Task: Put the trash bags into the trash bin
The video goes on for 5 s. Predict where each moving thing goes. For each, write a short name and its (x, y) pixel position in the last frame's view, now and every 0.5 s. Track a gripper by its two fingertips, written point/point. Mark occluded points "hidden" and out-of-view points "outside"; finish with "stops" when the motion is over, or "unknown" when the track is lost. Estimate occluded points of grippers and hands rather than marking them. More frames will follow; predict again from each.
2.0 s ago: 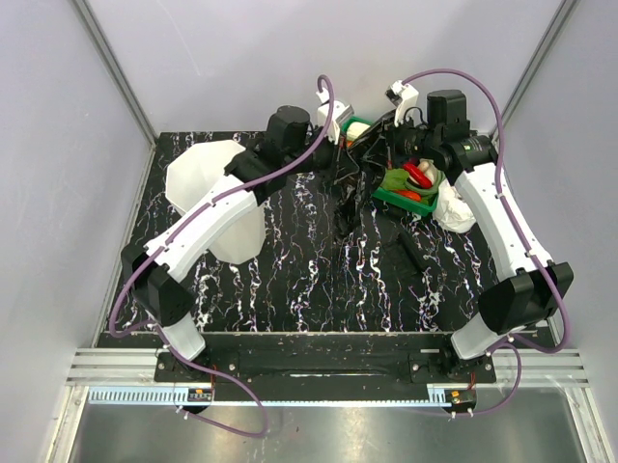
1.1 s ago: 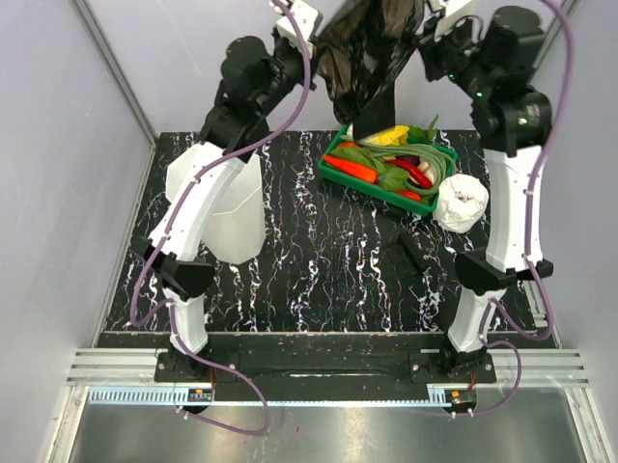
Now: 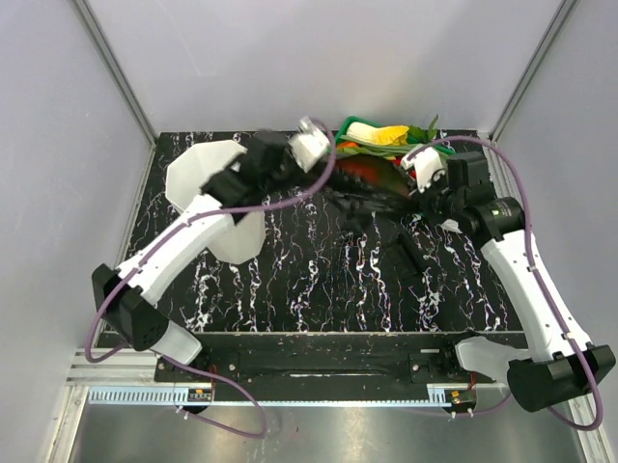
black plastic trash bag: (365, 189) (343, 121) (348, 125) (297, 149) (330, 156) (346, 161) (365, 157) (386, 160) (396, 167) (396, 160) (396, 157)
robot's left gripper: (293, 171)/(293, 171) (259, 92)/(259, 92) (258, 114)/(258, 114) (261, 107)/(261, 107) (317, 85)/(317, 85) (329, 108)/(329, 108) (313, 113)/(329, 124) (330, 134)/(357, 151) (358, 153)/(383, 165) (347, 158)/(377, 164) (349, 164)/(380, 171)
robot's right gripper: (423, 205)/(423, 205) (456, 143)/(456, 143) (479, 147)/(479, 147) (431, 167)/(458, 151) (353, 173)/(374, 150) (339, 162)/(359, 143) (368, 131)/(368, 131) (388, 103)/(388, 103) (398, 111)/(398, 111) (402, 106)/(402, 106) (403, 101)/(403, 101)

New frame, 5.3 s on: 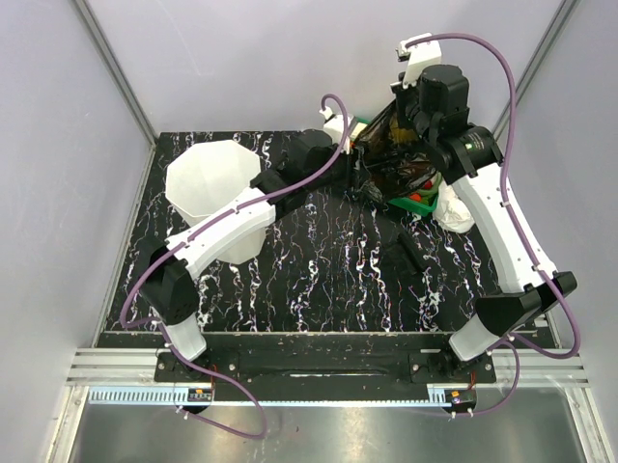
black plastic trash bag: (397, 156) (393, 137) (363, 104) (347, 182) (356, 166) (380, 62) (362, 234) (338, 138) (325, 126) (295, 120) (253, 136)
robot's left gripper: (355, 171)/(369, 176) (337, 147)/(337, 147) (320, 18)/(320, 18) (300, 263)/(300, 263) (311, 95)/(311, 95) (316, 108)/(316, 108) (313, 226)/(313, 226) (274, 89)/(274, 89) (270, 100)/(270, 100) (219, 59)/(219, 59) (174, 91)/(174, 91)
robot's right gripper: (404, 99)/(404, 99) (420, 93)/(420, 93) (439, 6)/(439, 6) (394, 258)/(394, 258) (418, 106)/(418, 106) (425, 109)/(425, 109) (396, 228)/(396, 228) (414, 115)/(414, 115) (390, 150)/(390, 150) (370, 111)/(370, 111) (325, 110)/(325, 110)

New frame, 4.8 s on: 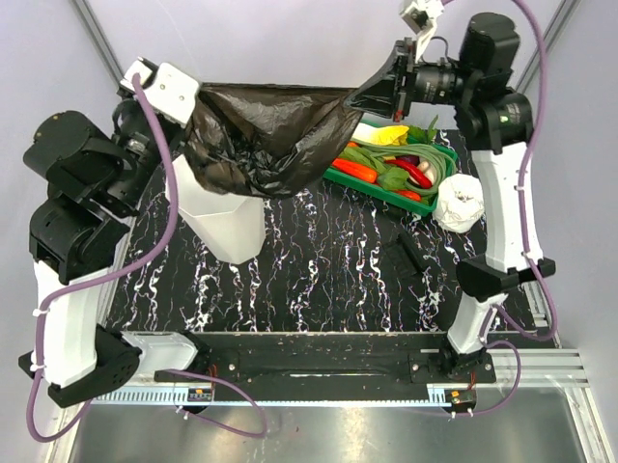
black plastic trash bag: (263, 135) (234, 139) (227, 128) (217, 128) (214, 146) (224, 169) (220, 166) (216, 184) (214, 193) (219, 204) (220, 205)
robot's left gripper: (180, 77)/(180, 77) (149, 68)/(149, 68) (128, 40)/(128, 40) (123, 41)/(123, 41) (160, 86)/(160, 86) (153, 115)/(153, 115) (136, 115)/(136, 115) (140, 145)/(140, 145) (138, 149)/(138, 149) (154, 168)/(154, 168) (161, 167)/(161, 167)
robot's right gripper: (344, 101)/(344, 101) (303, 121)/(303, 121) (298, 113)/(298, 113) (284, 122)/(284, 122) (283, 140)/(283, 140) (289, 160)/(289, 160) (287, 161)/(287, 161) (285, 182)/(285, 182) (286, 177)/(286, 177) (288, 183)/(288, 183) (283, 169)/(283, 169)

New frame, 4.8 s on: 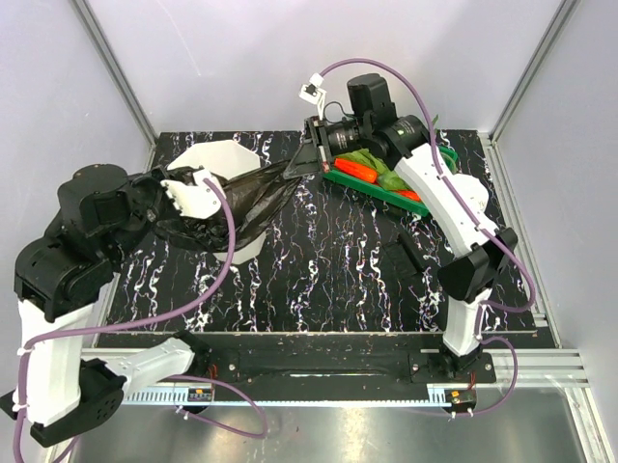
black plastic trash bag: (220, 208) (220, 197) (219, 192) (216, 188) (216, 183) (218, 183) (220, 186) (222, 187) (219, 190) (231, 194) (254, 196)
white octagonal trash bin: (217, 201) (217, 201) (217, 201) (217, 201) (217, 201) (217, 201) (217, 201) (221, 203) (219, 206) (230, 212) (250, 216)
robot's left gripper: (161, 169)/(161, 169) (152, 155)/(152, 155) (146, 155)/(146, 155) (144, 153)/(144, 153) (146, 130)/(146, 130) (160, 142)/(160, 142) (169, 151)/(169, 151) (173, 156)/(173, 156) (168, 158)/(170, 159) (176, 162)/(187, 170) (200, 181)/(212, 190)
robot's right gripper: (284, 176)/(284, 176) (283, 158)/(283, 158) (281, 155)/(281, 155) (275, 151)/(275, 151) (272, 151)/(272, 151) (274, 161)/(274, 161) (276, 171)/(276, 171) (277, 179)/(277, 179) (282, 183)/(282, 183) (289, 186)/(289, 186) (301, 185)/(301, 185)

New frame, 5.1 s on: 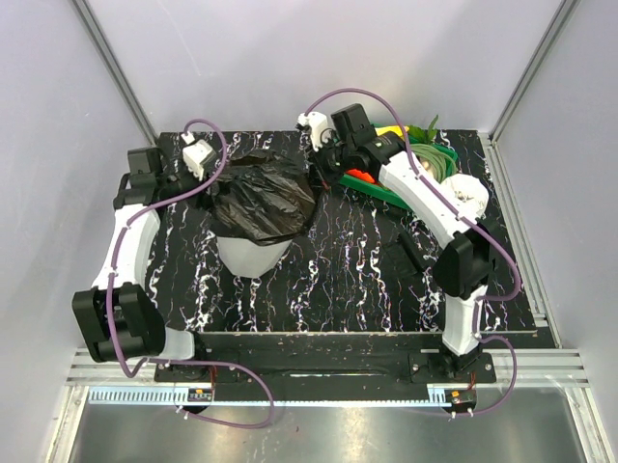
black plastic trash bag: (262, 197) (254, 195) (238, 197) (236, 197) (239, 197) (236, 200) stops
white octagonal trash bin: (257, 216) (249, 214) (237, 216) (235, 218) (235, 218) (234, 221) (230, 222) (235, 224) stops
robot's left gripper: (216, 185)/(225, 194) (207, 178)/(218, 185) (189, 182)/(197, 187) (190, 199)/(196, 203) (183, 195)/(198, 205) (165, 173)/(194, 189) (157, 168)/(188, 181) (165, 187)/(195, 200) (169, 201)/(198, 214) stops
robot's right gripper: (308, 184)/(308, 184) (303, 182)/(303, 182) (299, 196)/(299, 196) (300, 200)/(300, 200) (302, 204)/(302, 204) (292, 189)/(302, 179) (294, 174)/(305, 160) (311, 247)/(312, 231) (290, 263)/(290, 241) (276, 243)/(276, 216) (255, 245)/(253, 220)

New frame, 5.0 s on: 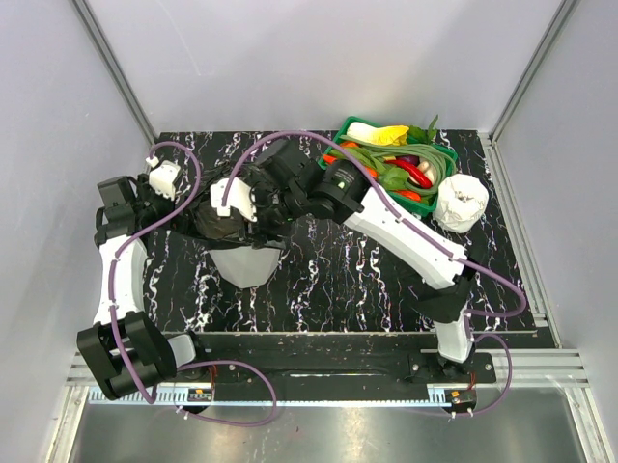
black plastic trash bag: (235, 205) (235, 205) (235, 205) (238, 203) (244, 196) (251, 187) (256, 185) (259, 183) (266, 178) (265, 178) (259, 179)
white octagonal trash bin: (238, 226) (239, 226) (241, 225) (244, 223) (254, 216) (266, 207) (271, 206) (274, 205) (281, 198) (282, 198) (276, 199)
robot's left gripper: (169, 202)/(198, 215) (169, 202)/(198, 216) (169, 202)/(198, 216) (167, 197)/(196, 210) (161, 179)/(192, 191) (173, 169)/(201, 184) (188, 187)/(213, 199) (197, 174)/(221, 185) (191, 171)/(217, 184) (194, 195)/(217, 213) (178, 175)/(206, 199)
robot's right gripper: (253, 246)/(251, 222) (244, 253)/(242, 235) (240, 243)/(240, 241) (245, 246)/(245, 246) (263, 239)/(263, 239) (273, 233)/(273, 233) (276, 229)/(276, 229) (277, 228)/(277, 228) (284, 219)/(284, 219) stops

